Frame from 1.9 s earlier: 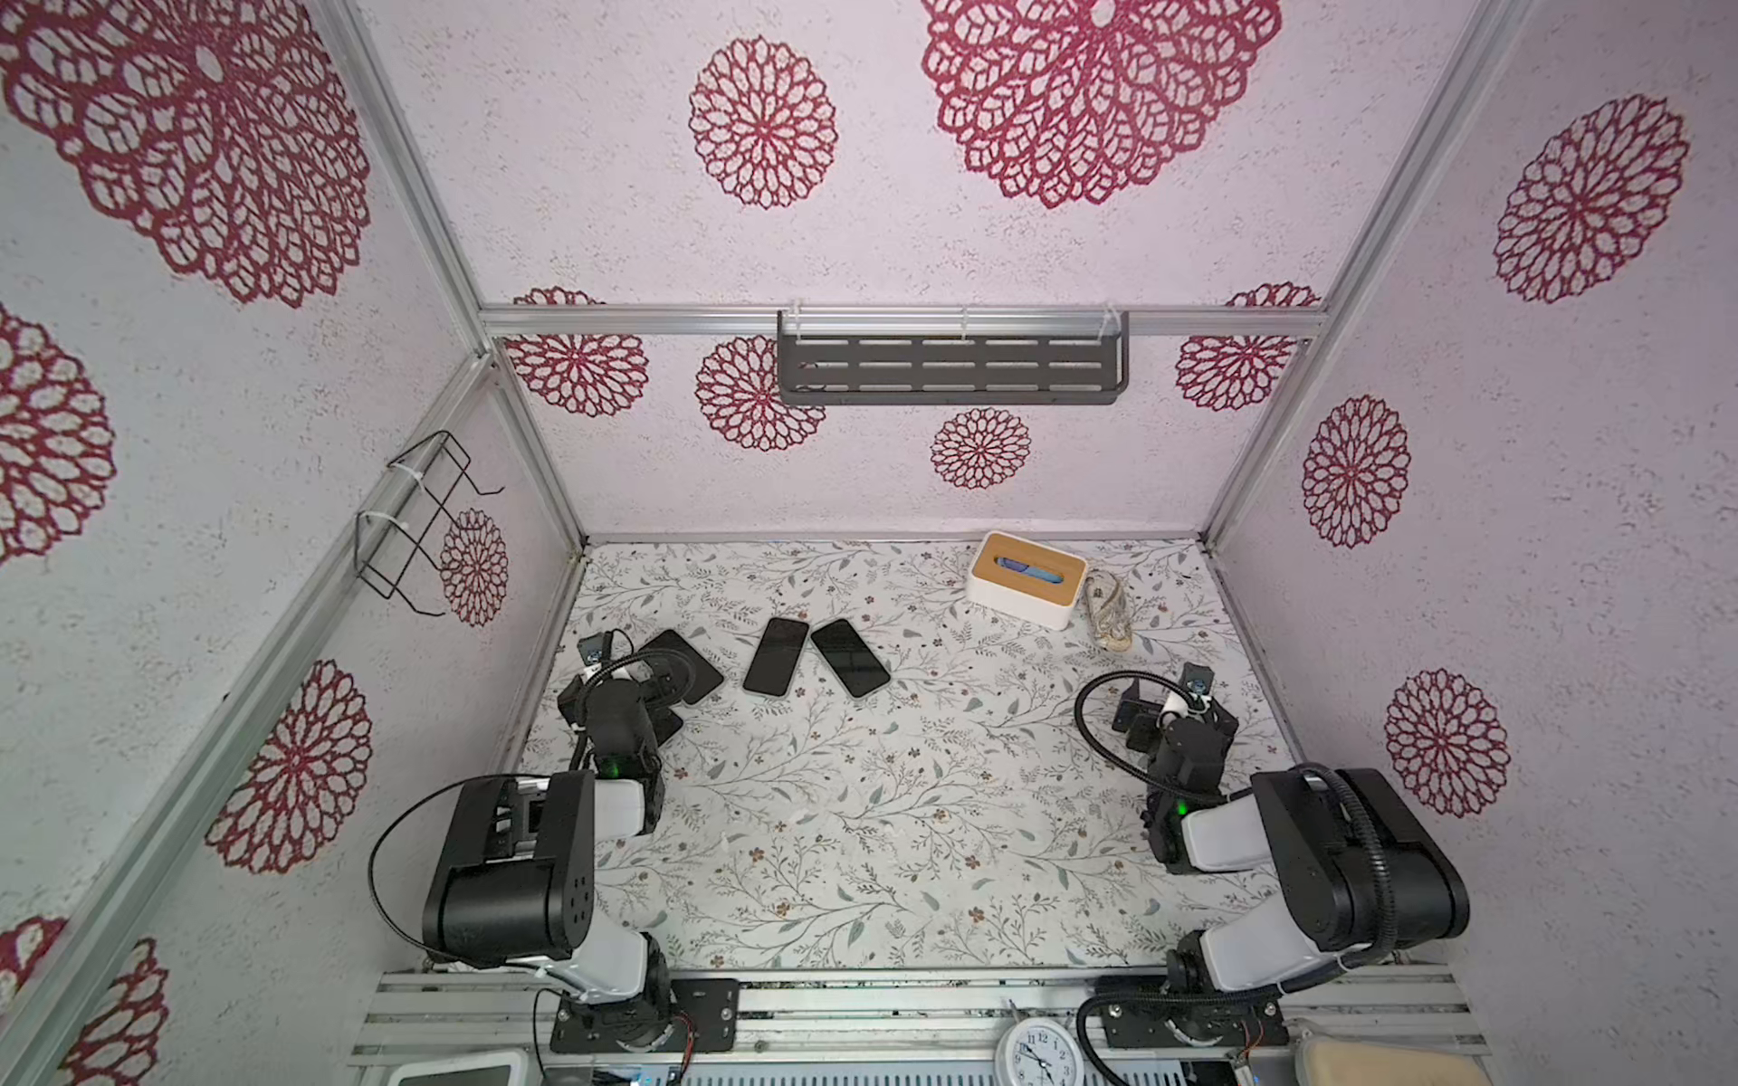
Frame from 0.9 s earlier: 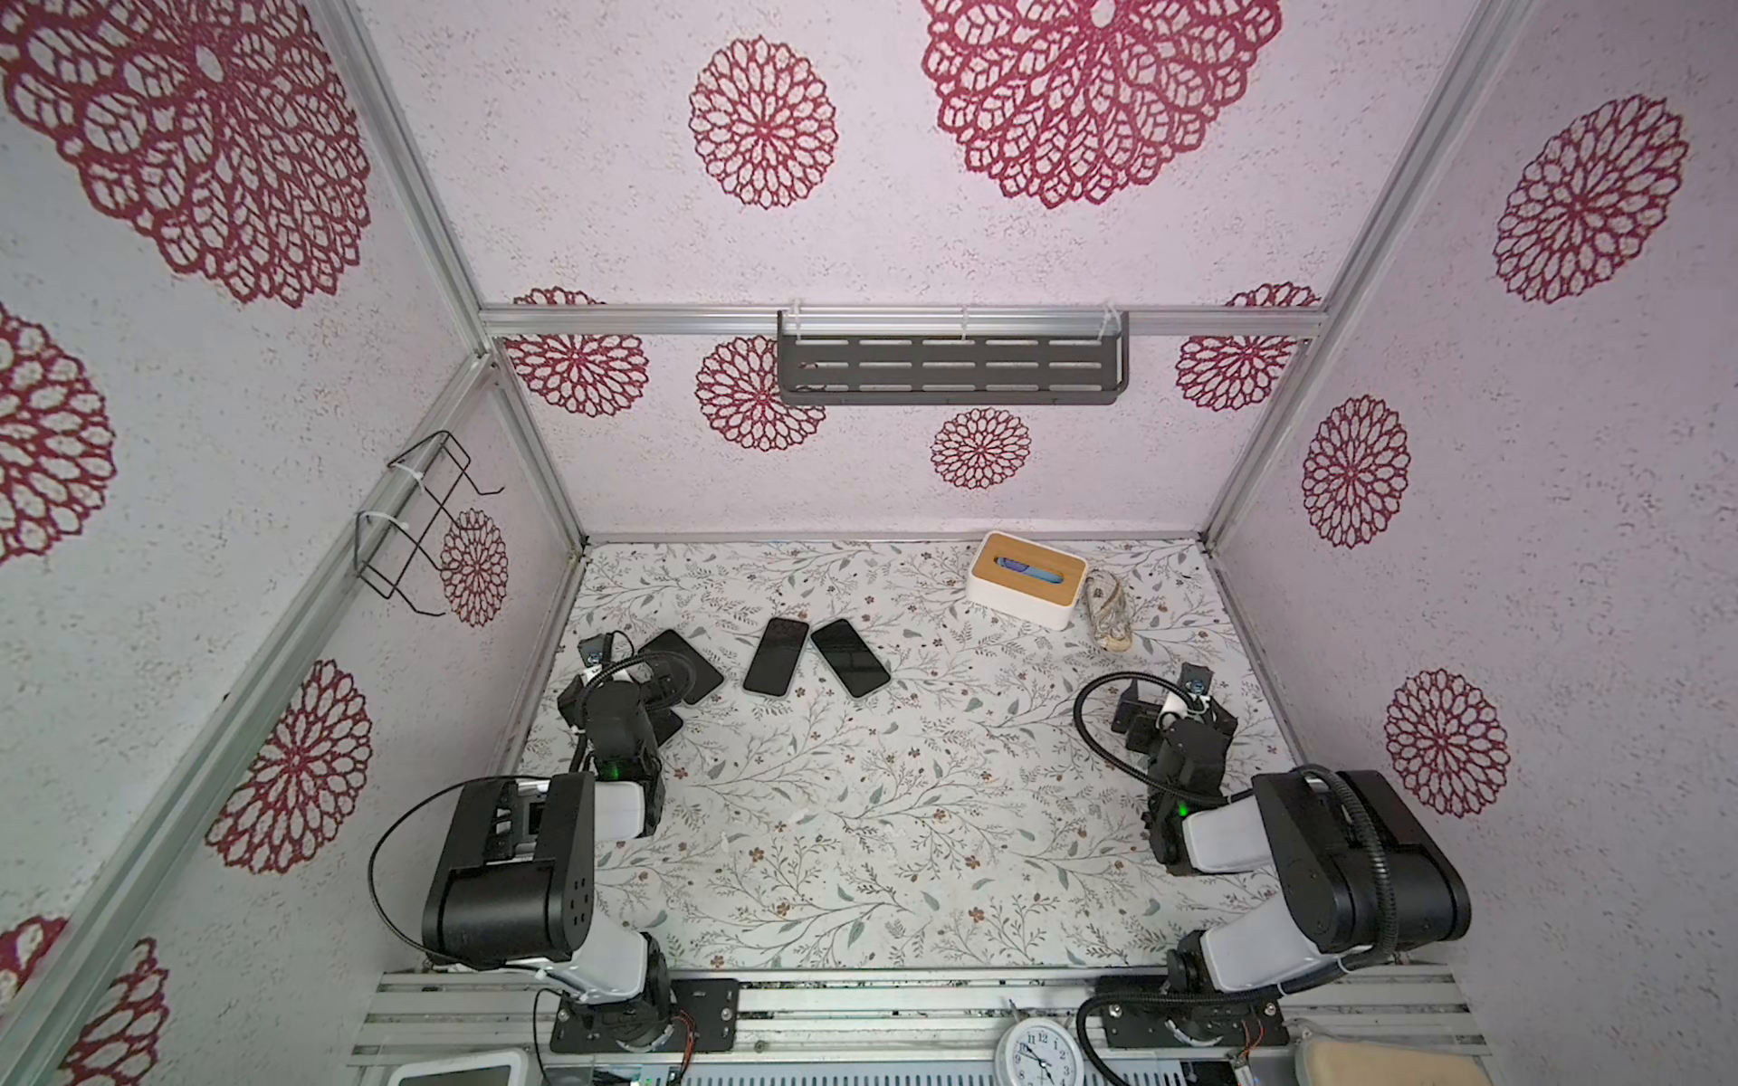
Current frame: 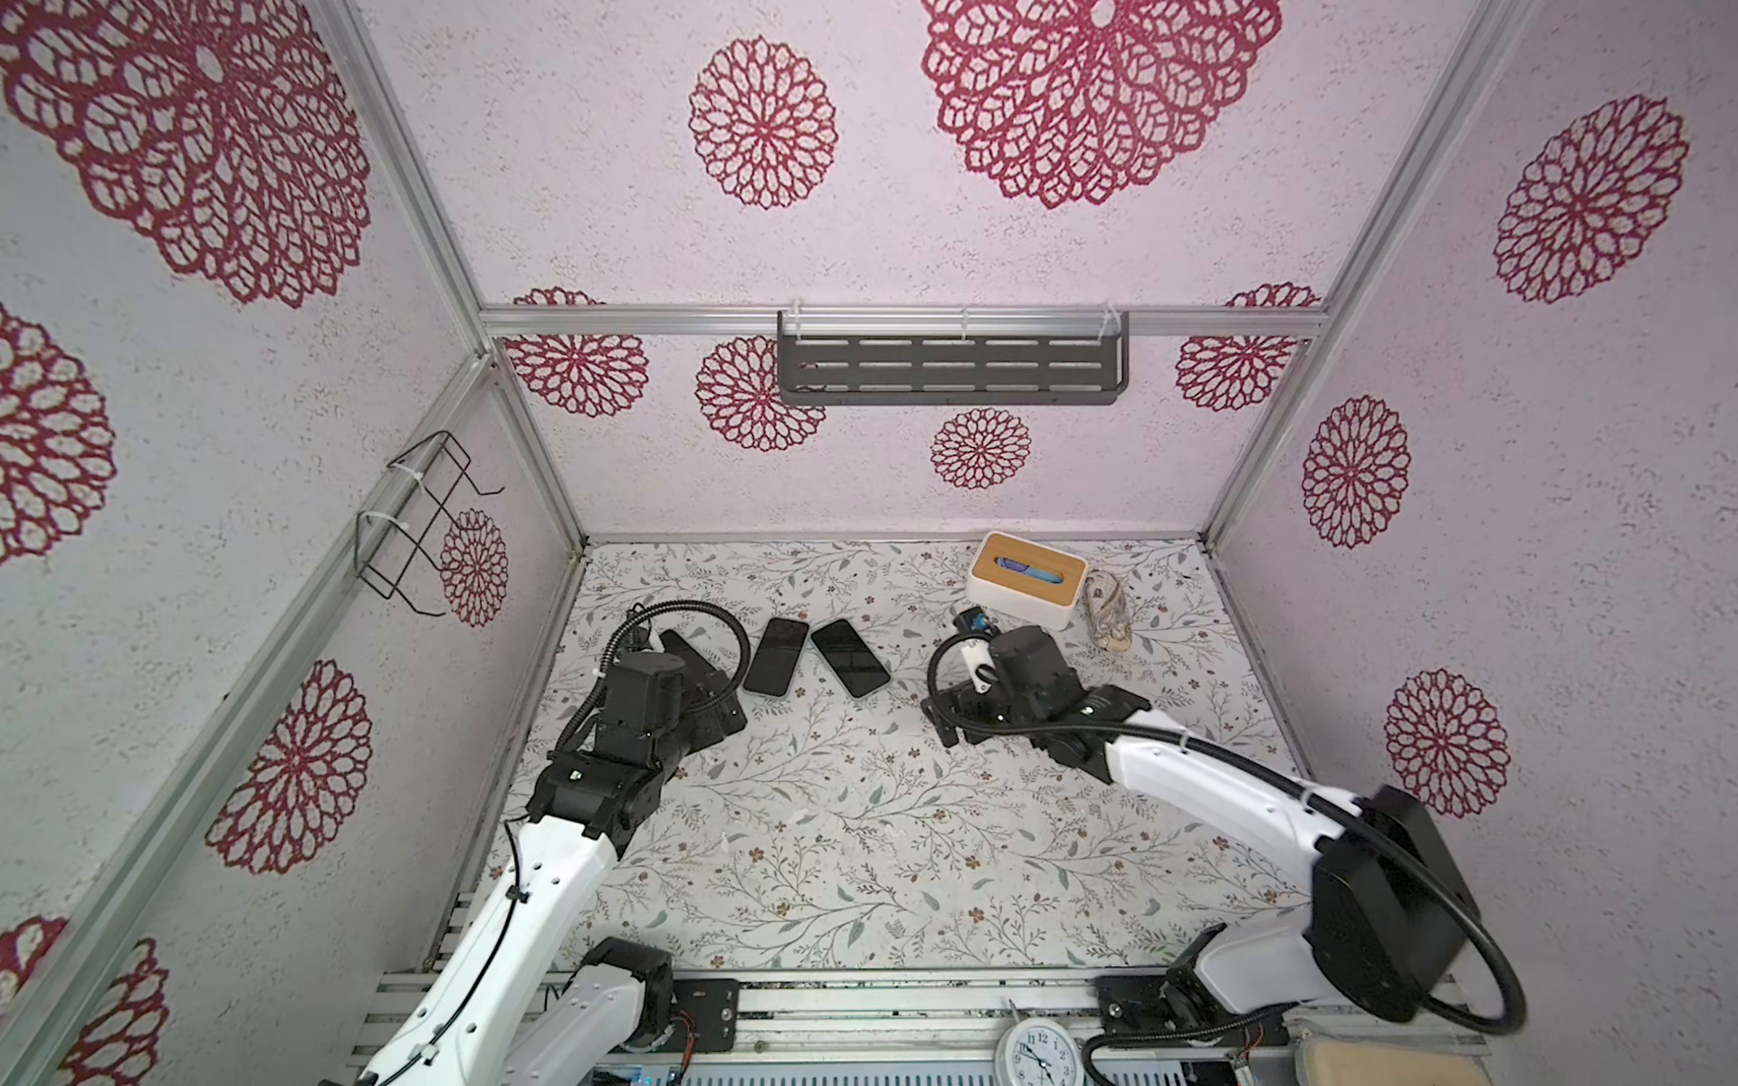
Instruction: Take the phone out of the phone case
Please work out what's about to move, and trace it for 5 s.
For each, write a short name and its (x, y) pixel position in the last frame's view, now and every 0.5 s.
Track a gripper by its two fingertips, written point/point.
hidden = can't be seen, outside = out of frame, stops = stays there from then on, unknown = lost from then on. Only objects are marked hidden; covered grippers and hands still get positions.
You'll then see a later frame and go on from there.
robot's left gripper: (664, 716)/(733, 688) (679, 726)/(751, 702) (677, 732)/(749, 707) (686, 737)/(756, 711) (731, 727)/(791, 698) (767, 712)/(814, 677) stops
robot's right gripper: (925, 704)/(982, 679) (857, 699)/(907, 668) (840, 693)/(888, 662) (838, 688)/(881, 659) (842, 682)/(878, 658) (871, 688)/(892, 673) (853, 693)/(898, 655) (845, 690)/(886, 652) (846, 680)/(881, 646) (852, 675)/(877, 652) (855, 683)/(895, 647)

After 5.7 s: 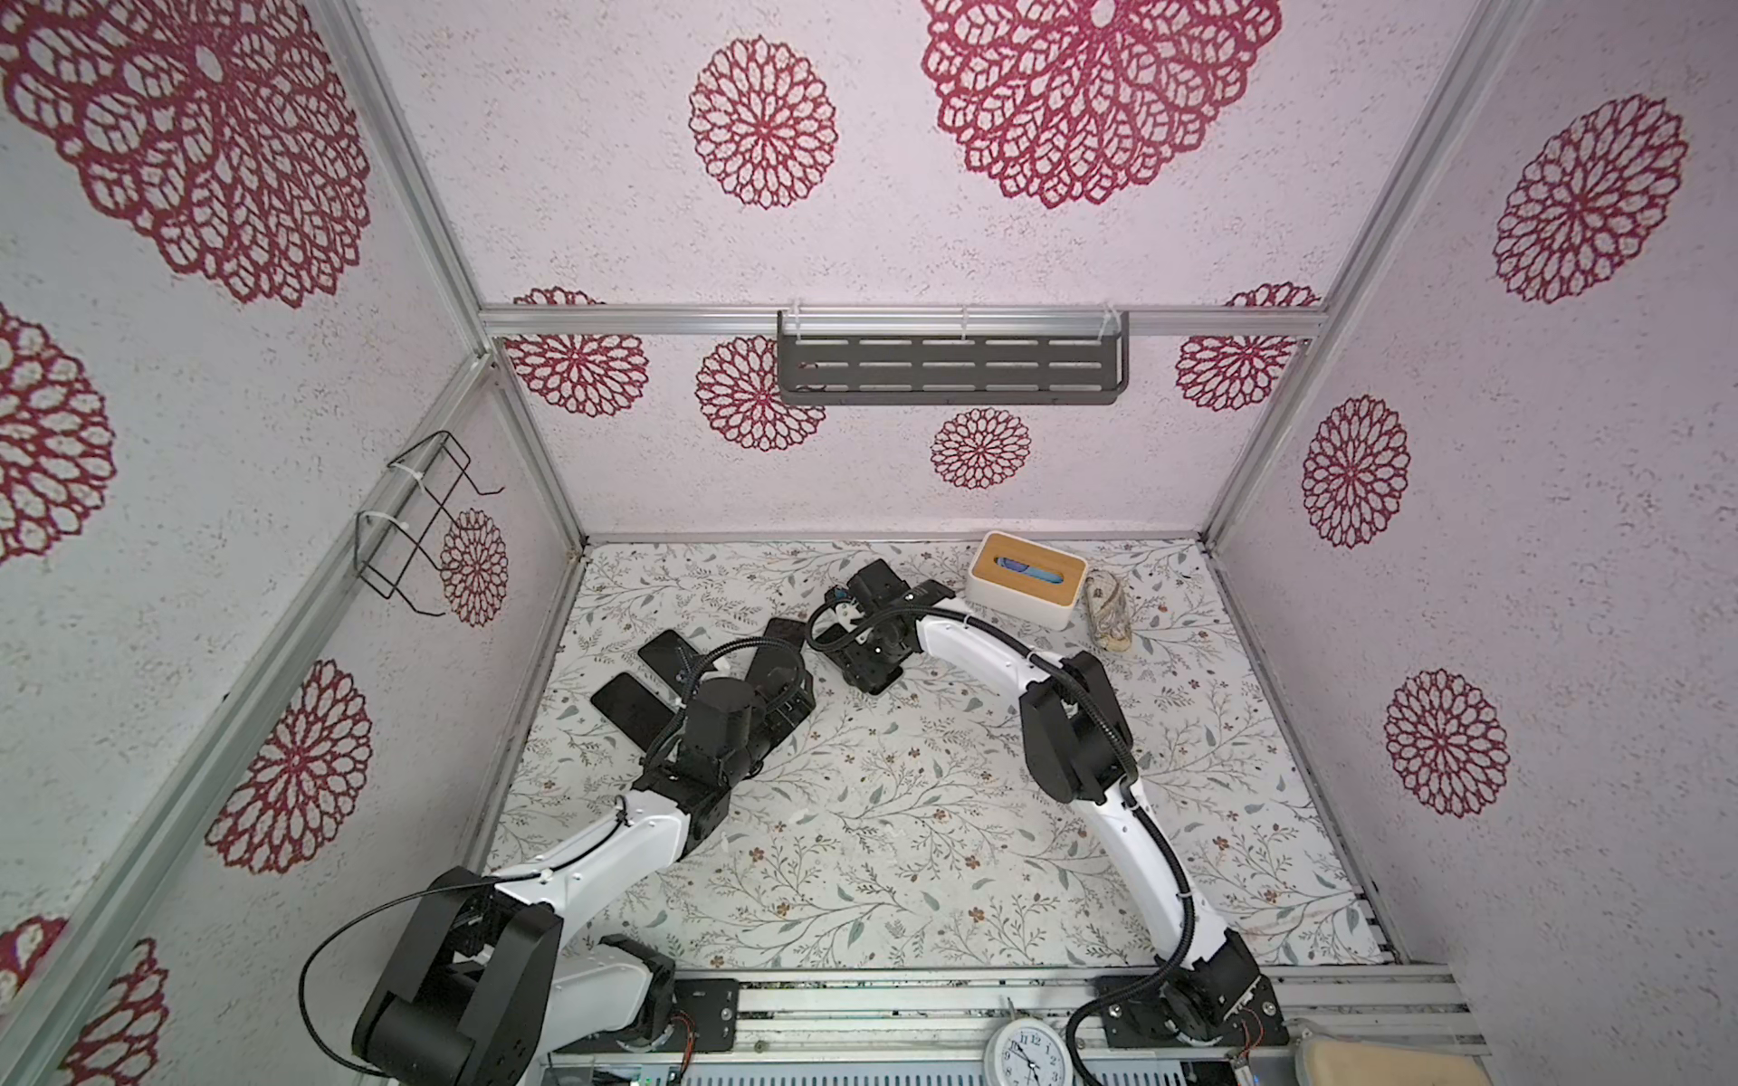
black smartphone: (850, 657) (855, 659) (853, 681) (845, 703) (838, 710) (800, 691) (754, 665) (744, 658) (755, 662) (760, 662) (768, 658)
light blue phone case: (850, 657) (855, 659) (853, 681) (845, 703) (838, 710) (800, 691) (754, 665) (744, 658) (755, 662) (760, 662) (768, 658)
robot's left gripper: (769, 717)/(809, 677) (771, 722)/(810, 680) (784, 719)/(816, 675) (788, 740)/(815, 693) (815, 726)/(826, 700) (825, 713)/(827, 707) (727, 635)/(730, 630) (737, 668)/(738, 665) stops
robot's right gripper: (849, 678)/(880, 651) (848, 678)/(880, 653) (848, 704)/(879, 683) (844, 734)/(872, 716) (843, 738)/(869, 720) (843, 738)/(870, 719) (902, 687)/(938, 664) (875, 714)/(877, 694) (842, 712)/(840, 693) (833, 703)/(831, 694) (831, 699)/(830, 698)

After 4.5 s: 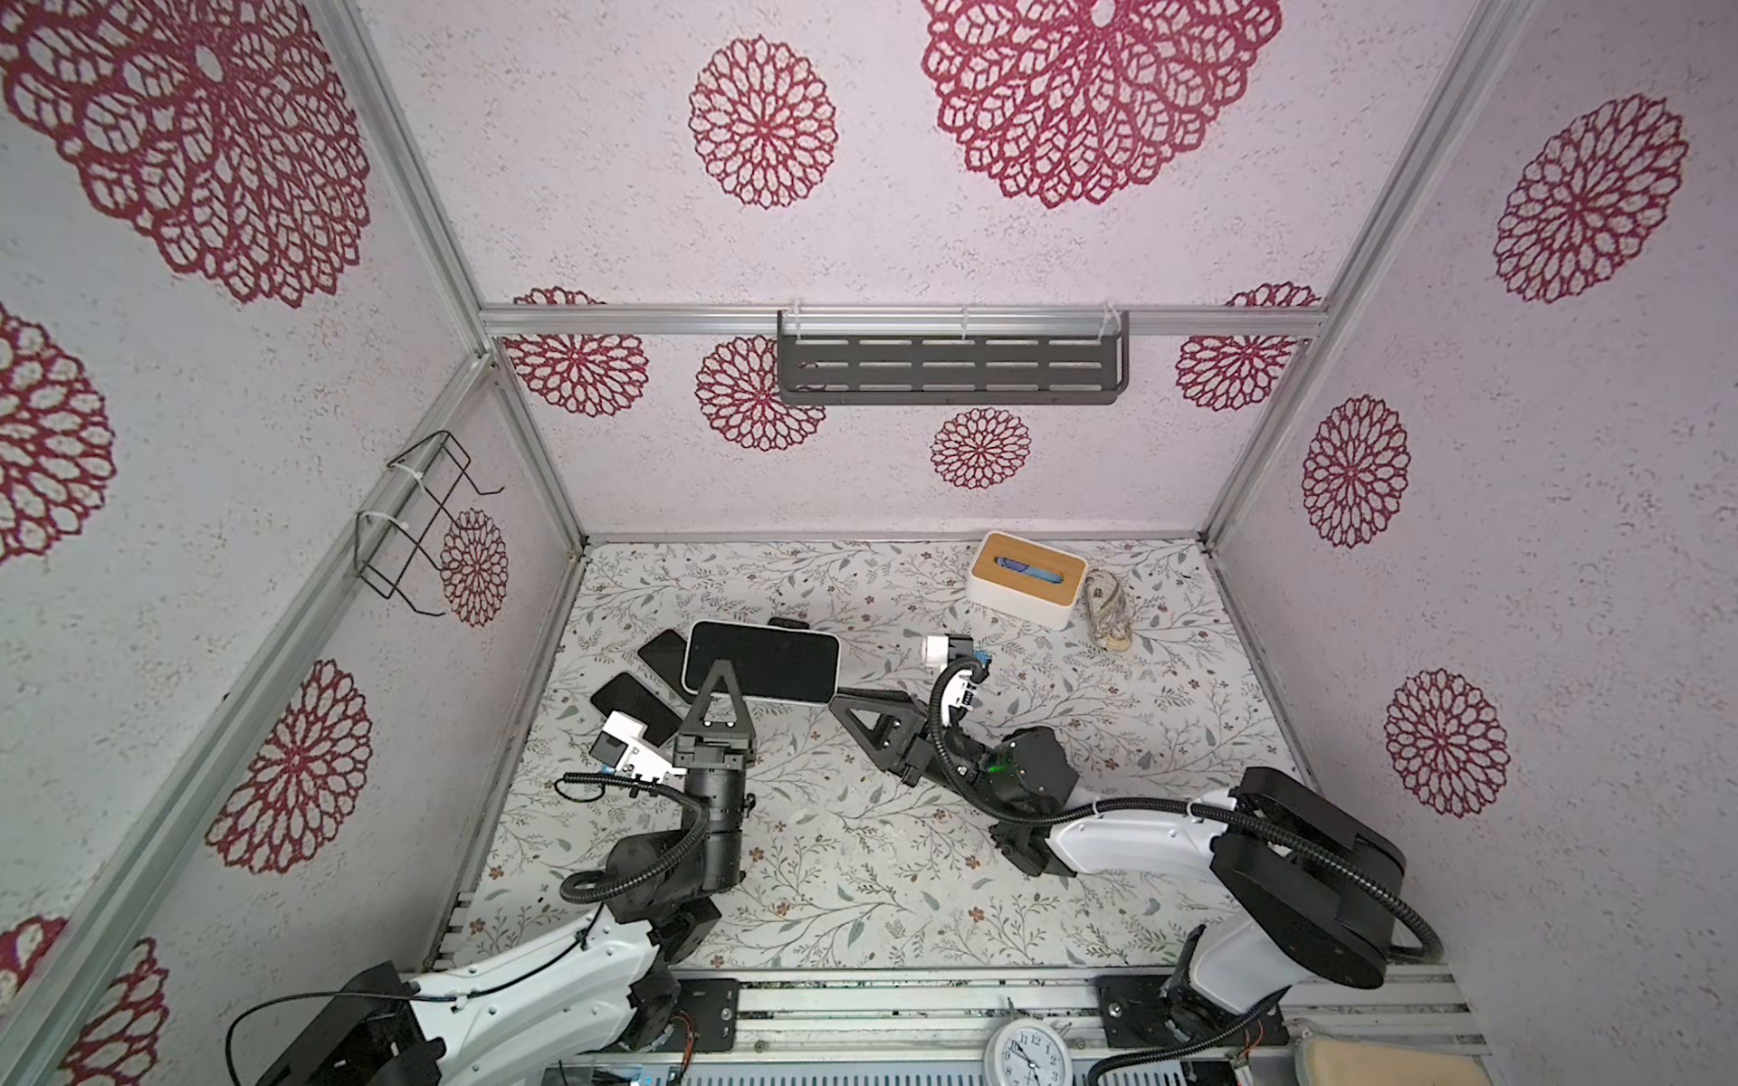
black smartphone: (760, 662) (768, 658) (776, 654) (792, 649) (835, 633) (850, 653) (847, 646) (855, 641) (873, 631) (889, 623) (895, 618)
light blue phone case: (760, 662) (768, 658) (776, 654) (792, 649) (835, 633) (850, 653) (847, 646) (855, 641) (873, 631) (889, 623) (895, 618)
robot's left gripper: (729, 664)/(728, 663) (733, 664)/(731, 663) (753, 626)/(752, 621) (750, 622)/(751, 617) (822, 588)/(824, 588) (841, 609)/(844, 611) (837, 599)/(840, 601) (844, 589)/(847, 590) (875, 565)/(878, 565) stops
robot's right gripper: (833, 703)/(831, 694) (831, 699)/(830, 698) (832, 725)/(833, 720) (891, 737)/(912, 688) (922, 743)/(919, 699) (898, 728)/(890, 695) (886, 726)/(881, 707) (891, 717)/(888, 709) (921, 687)/(920, 676) (966, 711)/(983, 668) (955, 687)/(955, 652)

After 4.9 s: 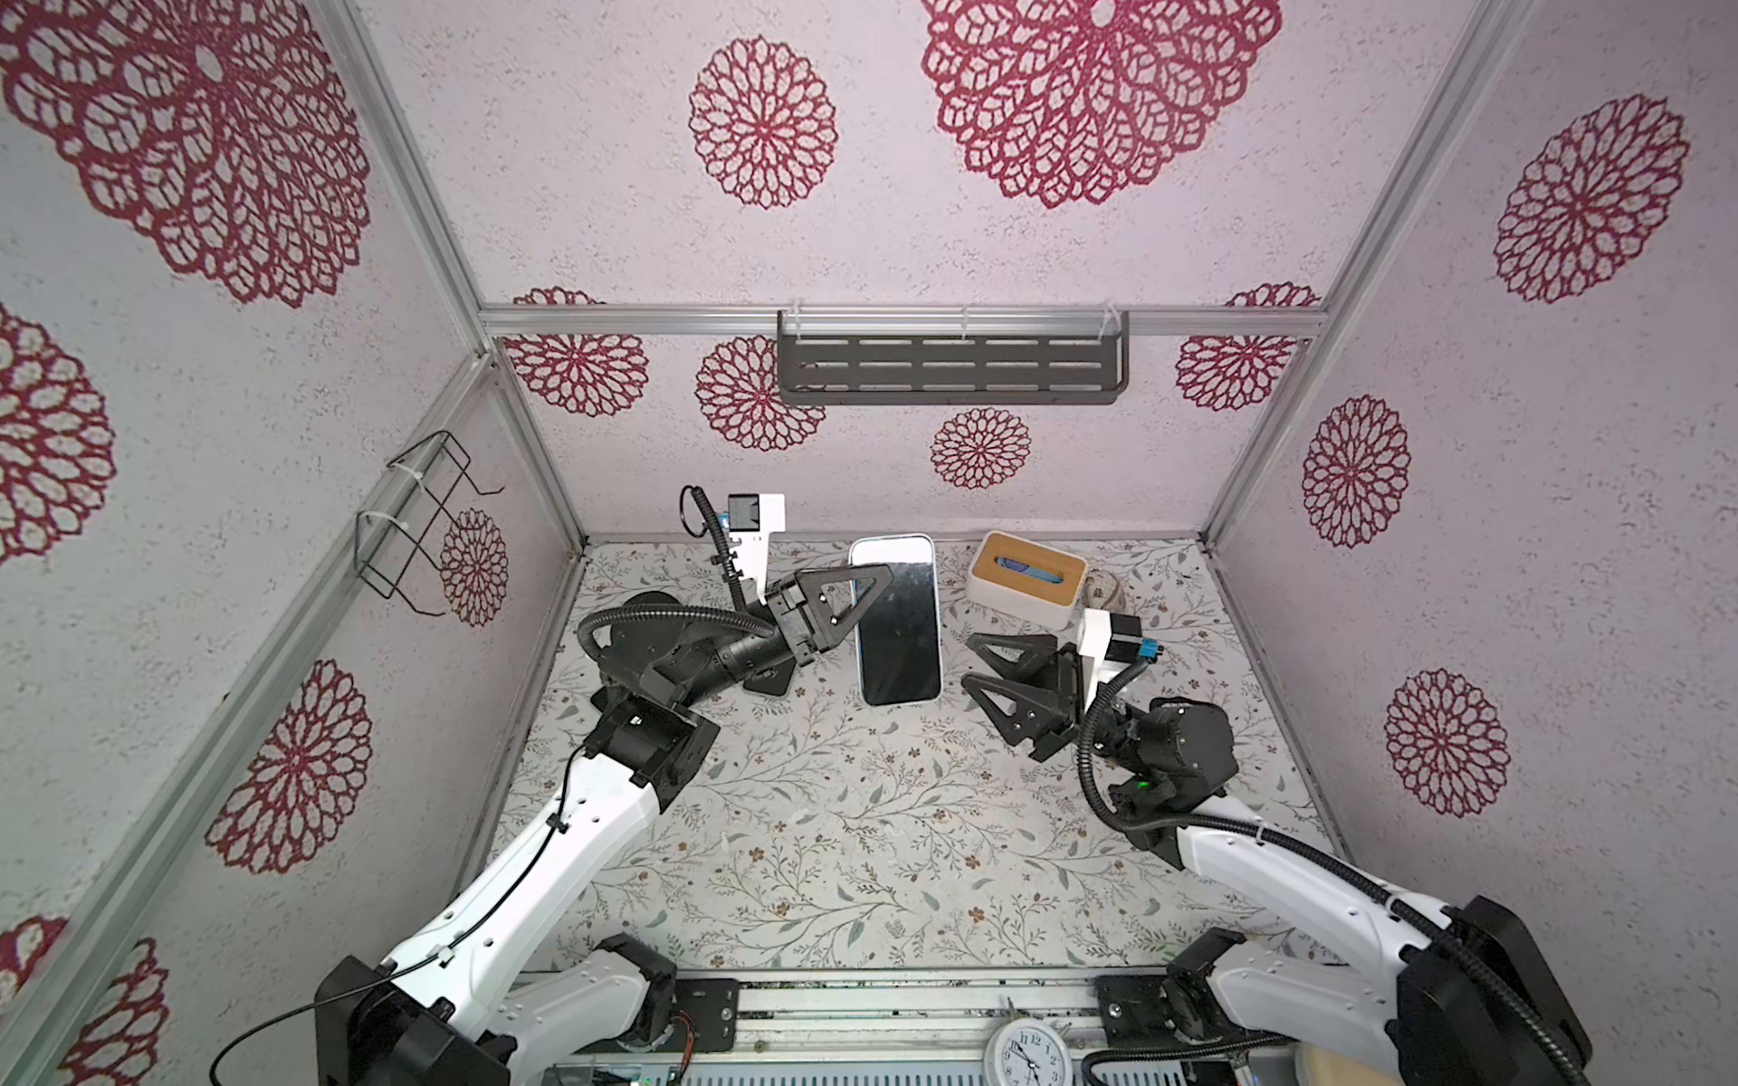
robot's left gripper: (885, 570)/(887, 571) (881, 564)/(882, 566) (880, 561)/(882, 563) (885, 560)/(886, 563) (899, 546)/(900, 548) (900, 533)/(901, 534) (879, 546)/(882, 548) stops
robot's right gripper: (965, 679)/(969, 641) (948, 692)/(946, 671) (943, 692)/(940, 671) (937, 687)/(935, 677) (943, 683)/(940, 673) (929, 654)/(925, 644) (970, 678)/(980, 619) (934, 703)/(952, 664) (923, 700)/(931, 673) (920, 689)/(927, 667) (928, 674)/(932, 654)

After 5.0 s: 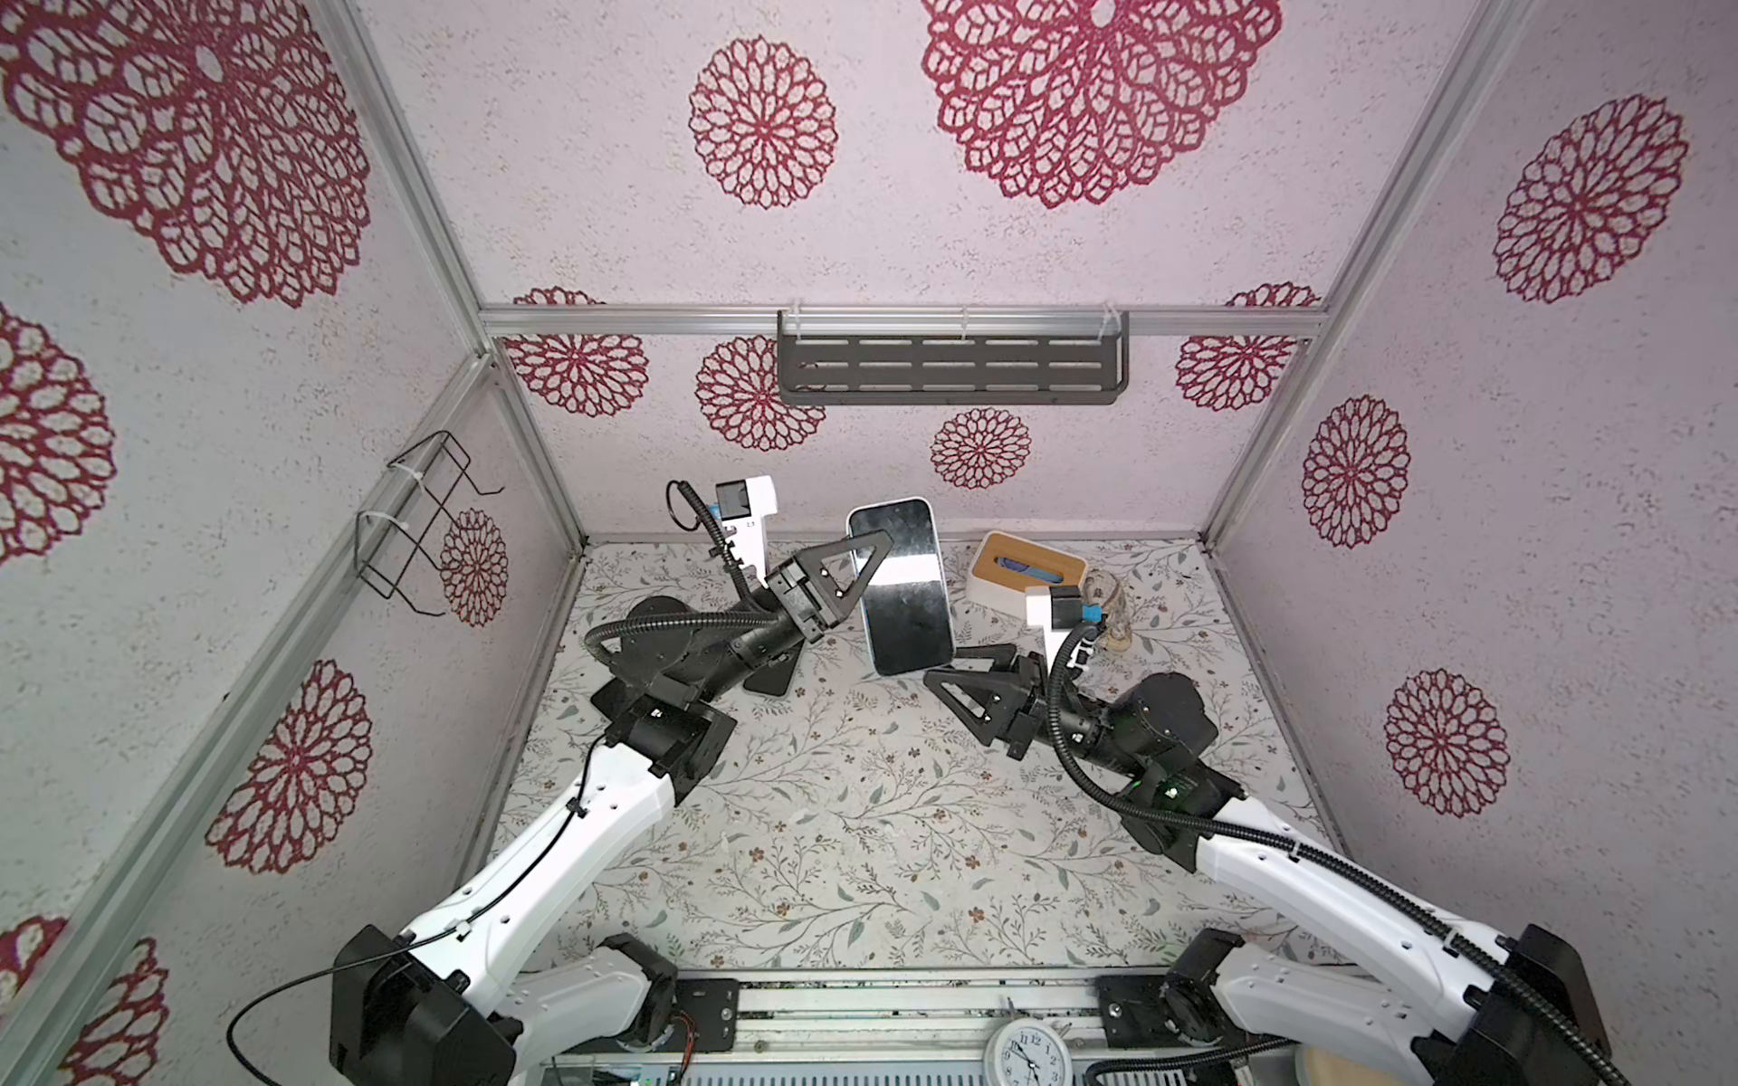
black smartphone: (902, 586) (902, 593) (917, 641) (932, 688) (949, 735) (965, 774) (966, 797) (951, 798) (935, 798) (920, 798) (898, 797)
light blue phone case: (902, 586) (902, 593) (917, 641) (932, 688) (949, 735) (965, 774) (975, 790) hidden hidden hidden hidden
robot's left gripper: (887, 538)/(888, 538) (887, 540)/(888, 540) (901, 564)/(903, 563) (915, 620)/(932, 610) (909, 696)/(954, 682) (947, 748)/(1006, 769) (947, 768)/(1003, 803) (950, 770)/(987, 795) (965, 778)/(972, 784) (954, 772)/(962, 778) (880, 790)/(887, 796)
robot's right gripper: (928, 674)/(932, 654) (931, 662)/(934, 644) (936, 653)/(936, 647) (954, 707)/(955, 706) (970, 770)/(973, 771) (982, 791)/(985, 792) (983, 794)/(986, 796) (985, 800)/(988, 802) stops

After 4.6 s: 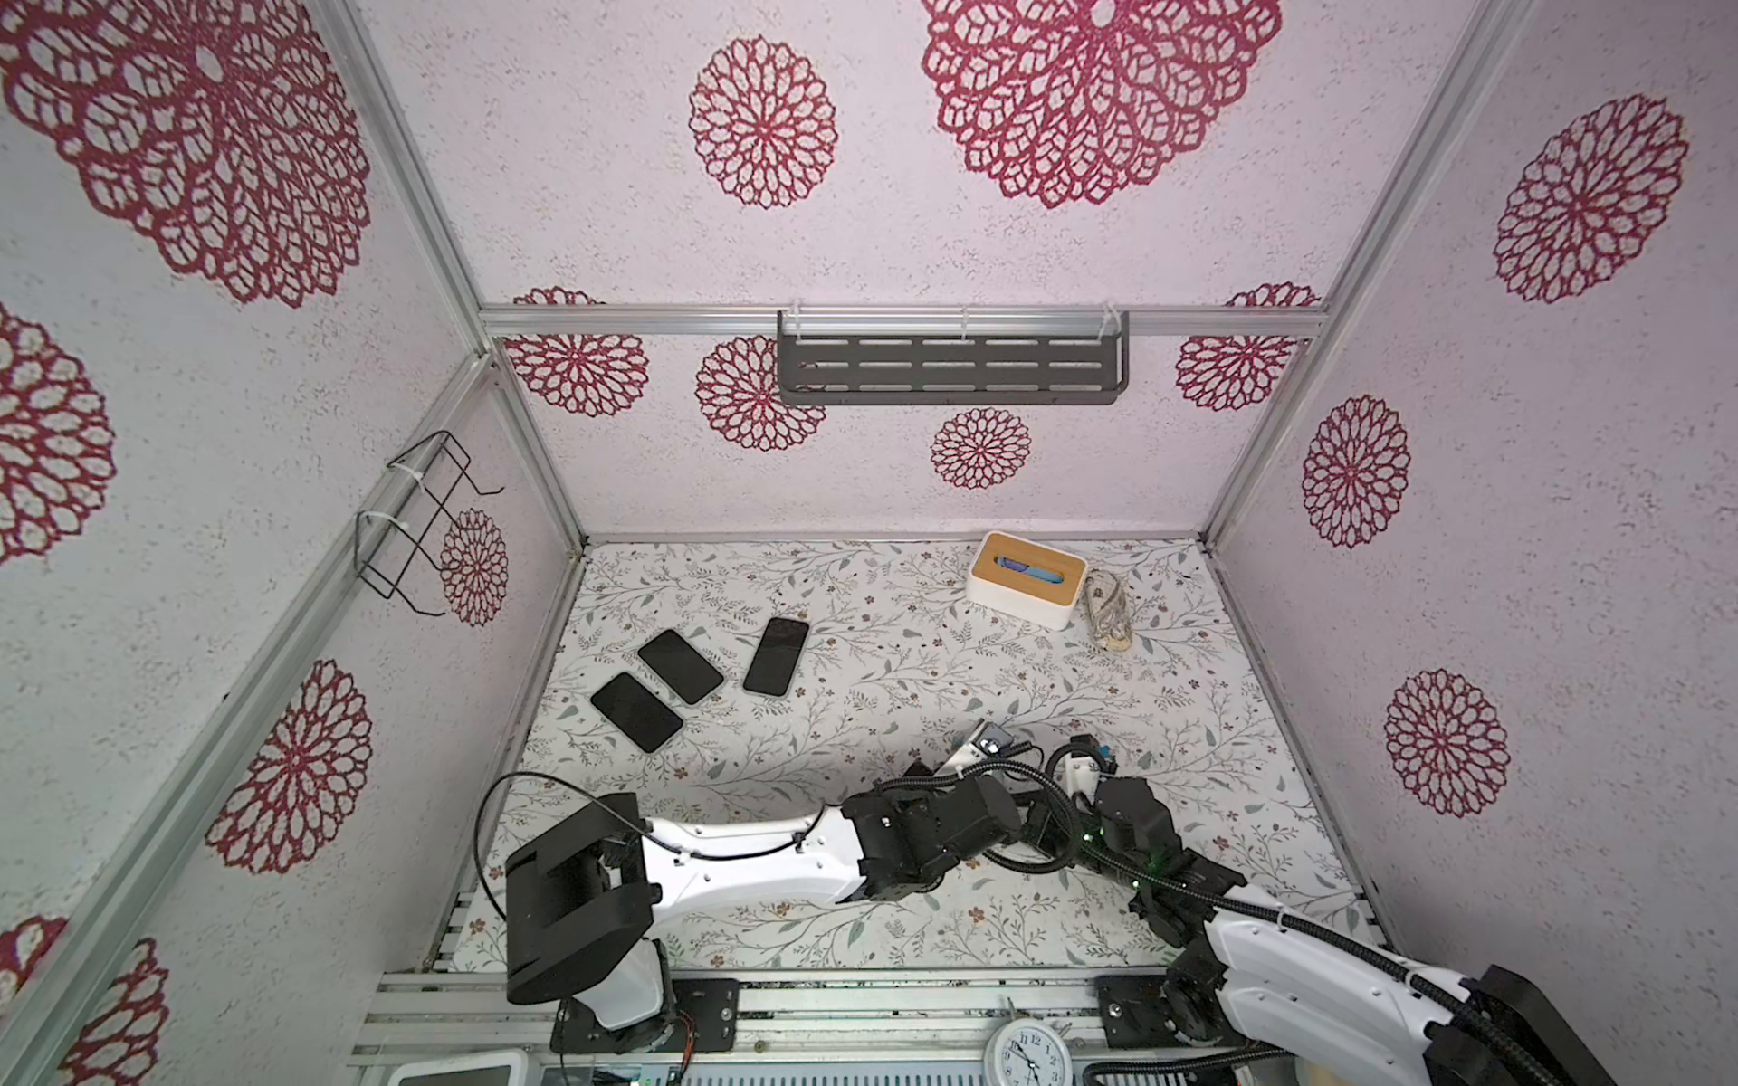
black smartphone: (918, 798) (895, 797) (873, 796) (861, 804) (830, 807) (763, 817) (703, 828) stops
light blue phone case: hidden hidden (937, 760) (934, 774) (893, 790) (817, 806) (760, 828) stops
robot's left gripper: (949, 770)/(956, 776) (874, 795)/(881, 801) (873, 806)/(878, 812) (857, 817)/(892, 857) (761, 780)/(839, 796) (662, 765)/(745, 746) (651, 765)/(735, 744) (666, 738)/(740, 713) (721, 662)/(787, 660) (753, 646)/(811, 649) (744, 643)/(800, 644)
robot's right gripper: (993, 802)/(996, 804) (991, 808)/(994, 810) (963, 812)/(965, 814) (957, 813)/(960, 814) (940, 830)/(943, 832) (834, 833)/(837, 834) (767, 853)/(781, 856) (817, 842)/(871, 846) (874, 815)/(933, 798) (897, 805)/(955, 792) (873, 764)/(928, 754)

